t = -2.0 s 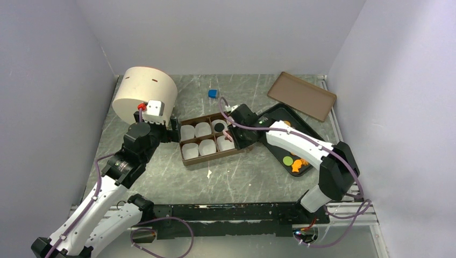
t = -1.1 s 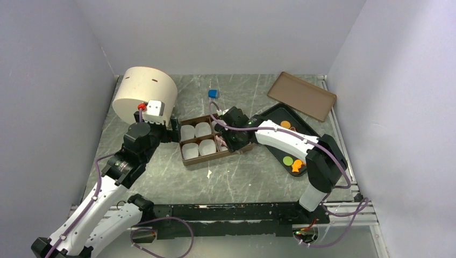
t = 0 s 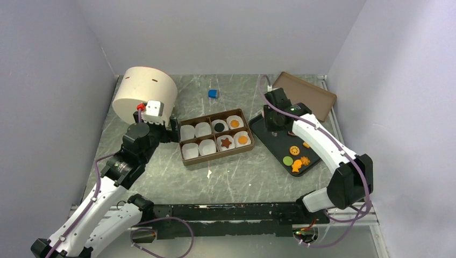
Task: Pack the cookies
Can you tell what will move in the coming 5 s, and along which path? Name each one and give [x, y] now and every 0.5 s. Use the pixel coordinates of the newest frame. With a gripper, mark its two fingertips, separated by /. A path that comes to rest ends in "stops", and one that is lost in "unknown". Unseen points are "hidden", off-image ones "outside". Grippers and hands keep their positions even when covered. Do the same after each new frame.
pink-tipped metal tongs: [271, 124] [283, 128] [286, 130] [287, 131] [284, 130] [272, 125] [246, 123] [217, 130] [211, 135] stops
round orange cookie: hidden hidden hidden hidden hidden hidden [239, 111] [208, 119] [202, 126] stops
robot's right gripper: [268, 129]/[274, 128] [280, 132]/[288, 133] [282, 134]/[291, 135] [282, 136]/[290, 137] [281, 136]/[288, 136] [272, 129]/[279, 129] [245, 125]/[252, 124] [216, 135]/[223, 132] [212, 139]/[218, 135] stops

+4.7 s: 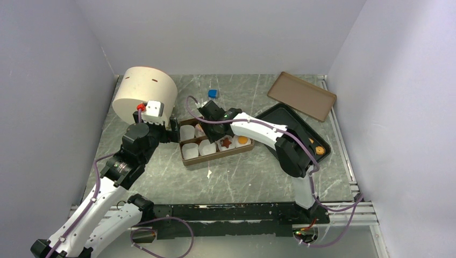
pink-tipped metal tongs: [210, 136] [211, 134] [223, 131] [251, 131] [278, 136] [289, 139] [291, 140] [291, 140] [290, 138] [282, 127] [251, 120]
brown heart cookie: hidden hidden hidden hidden hidden hidden hidden hidden hidden [281, 115] [246, 107]
robot's right gripper: [211, 140]/[217, 136] [211, 139]/[218, 135] [221, 132]/[228, 129] [250, 135]/[257, 134] [277, 142]/[284, 143] [287, 142]/[295, 144] [288, 143]/[297, 146] [287, 145]/[295, 147] [286, 144]/[293, 146] [280, 132]/[287, 134] [249, 126]/[256, 125]

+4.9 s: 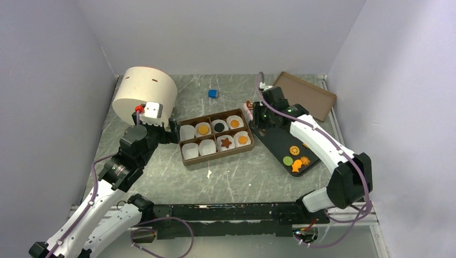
pink-tipped metal tongs: [254, 119] [225, 127] [204, 133] [198, 136] [197, 139] [198, 138] [216, 131] [247, 126] [275, 135] [291, 140] [294, 140]
brown heart cookie: [249, 105] [218, 115] [194, 122] [187, 126] [186, 131] stops
robot's left gripper: [157, 119]/[180, 123] [153, 119]/[176, 122] [144, 120]/[168, 120] stops
robot's right gripper: [253, 125]/[260, 125] [222, 135]/[229, 132] [205, 139]/[211, 135] [200, 142]/[206, 138] [200, 146]/[206, 141] [199, 144]/[205, 140] [209, 132]/[215, 129] [245, 132]/[251, 131] [271, 141]/[278, 142] [287, 143]/[295, 145] [292, 141]/[300, 144]

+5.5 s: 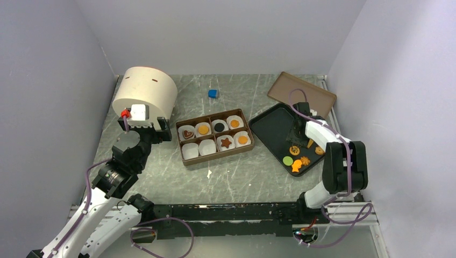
pink-tipped metal tongs: [296, 140] [295, 139] [284, 127] [256, 127] [232, 136] [218, 149] [218, 152] [218, 150] [232, 139] [271, 140] [289, 146]
round black cookie: hidden hidden [284, 115] [250, 114] [223, 125] [207, 141] [206, 147] stops
robot's right gripper: [292, 142]/[300, 145] [291, 142]/[298, 144] [281, 134]/[288, 135] [255, 131]/[262, 129] [233, 142]/[239, 138] [222, 154]/[226, 149] [223, 159]/[228, 152] [222, 157]/[228, 150] [234, 143]/[241, 139] [269, 145]/[277, 145] [287, 153]/[295, 155]

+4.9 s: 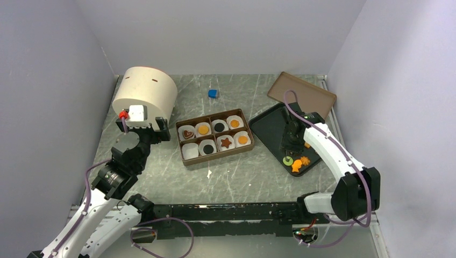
pink-tipped metal tongs: [288, 145] [299, 147] [303, 149] [303, 148] [298, 142] [293, 135] [266, 129] [242, 135] [221, 146] [202, 155] [202, 156]
rectangular orange biscuit: [308, 143] hidden hidden hidden hidden [292, 120] [261, 115] [233, 123] [209, 136] [188, 148] [188, 151]
robot's right gripper: [285, 153]/[293, 155] [297, 153]/[305, 156] [301, 154]/[308, 158] [299, 154]/[305, 158] [299, 153]/[305, 156] [294, 140]/[299, 143] [264, 134]/[269, 133] [236, 145]/[241, 142] [216, 157]/[220, 152] [207, 162]/[211, 157] [206, 163]/[211, 156]

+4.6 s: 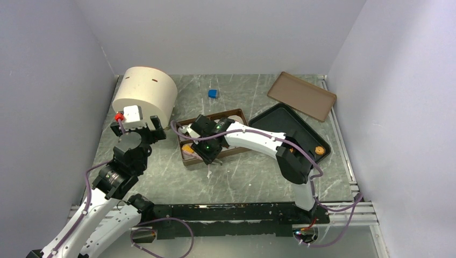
pink-tipped metal tongs: [202, 156] [202, 156] [212, 149] [244, 148] [261, 157] stops
robot's right gripper: [207, 163]/[211, 158] [206, 163]/[210, 157] [214, 156]/[219, 151] [239, 149]/[247, 148] [259, 159]/[266, 162] [259, 160]/[269, 166] [258, 158]/[270, 165] [266, 138]/[283, 147] [277, 112]/[294, 118] [281, 105]/[296, 106] [293, 111]/[305, 108]

